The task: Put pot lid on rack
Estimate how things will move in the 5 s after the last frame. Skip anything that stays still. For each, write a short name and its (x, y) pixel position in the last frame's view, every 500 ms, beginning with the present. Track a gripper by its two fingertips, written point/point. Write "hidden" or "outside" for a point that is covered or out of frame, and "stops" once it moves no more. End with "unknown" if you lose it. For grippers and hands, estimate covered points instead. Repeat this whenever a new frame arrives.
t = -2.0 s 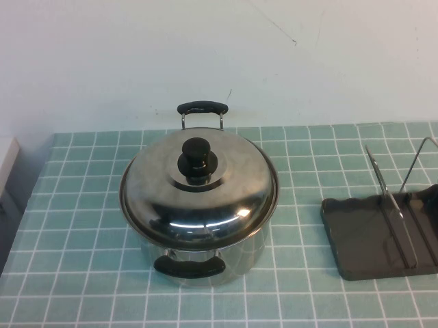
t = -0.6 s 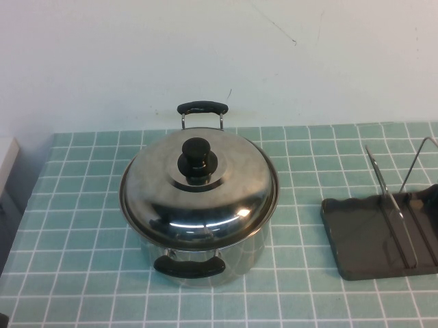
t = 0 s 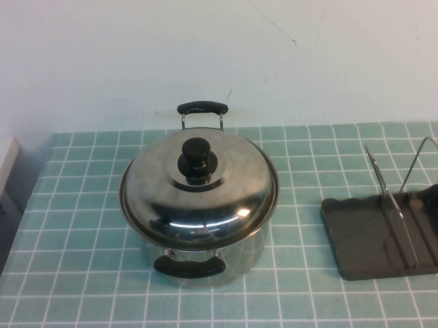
steel pot lid with black knob: (198, 187) (198, 187) (198, 187) (198, 187) (198, 187) (201, 187) (208, 141) (227, 120) (254, 127) (282, 134) (287, 137)
robot's left gripper: outside outside (114, 152)/(162, 168) (180, 134)/(223, 147) (176, 128)/(217, 132) (201, 134)/(223, 138) (189, 78)/(214, 83) (177, 53)/(193, 41) (216, 69)/(227, 58) (237, 60)/(250, 52) (237, 60)/(250, 52)
robot's right gripper: outside outside outside outside outside outside outside outside outside outside (414, 98)/(416, 110)

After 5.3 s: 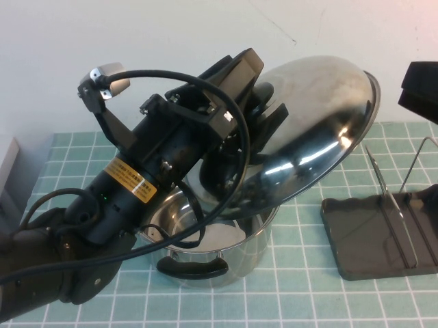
steel pot lid with black knob: (286, 138) (297, 130) (309, 123) (338, 114) (380, 104) (421, 94) (411, 129) (402, 118) (403, 123) (402, 143) (400, 165)
black lid rack with wire holders: (387, 230) (387, 230) (387, 230) (387, 230) (387, 230) (387, 230) (387, 230) (383, 230) (382, 230) (380, 231) (378, 232)
robot's left gripper: (237, 60)/(251, 52) (237, 60)/(251, 52) (247, 66)/(262, 61) (251, 81)/(267, 76) (246, 90)/(273, 82) (196, 119)/(197, 119) (124, 147)/(125, 148) (126, 162)/(126, 162) stops
robot's right gripper: (409, 83)/(406, 99) (373, 96)/(373, 113) (344, 96)/(346, 112) (337, 96)/(338, 99) (341, 94)/(342, 95) (420, 104)/(422, 102) (395, 145)/(397, 144) (379, 120)/(380, 119) (386, 96)/(388, 95) (384, 126)/(385, 126) (379, 134)/(389, 133)

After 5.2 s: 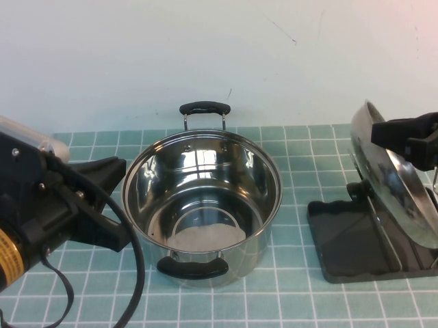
steel pot lid with black knob: (400, 174) (404, 179) (409, 184) stops
robot's left gripper: (126, 162)/(127, 163) (127, 163)/(127, 163) (39, 162)/(40, 162) outside outside outside outside outside outside outside outside
robot's right gripper: (378, 134)/(390, 133) (399, 126)/(413, 121) outside outside outside outside outside outside outside stops

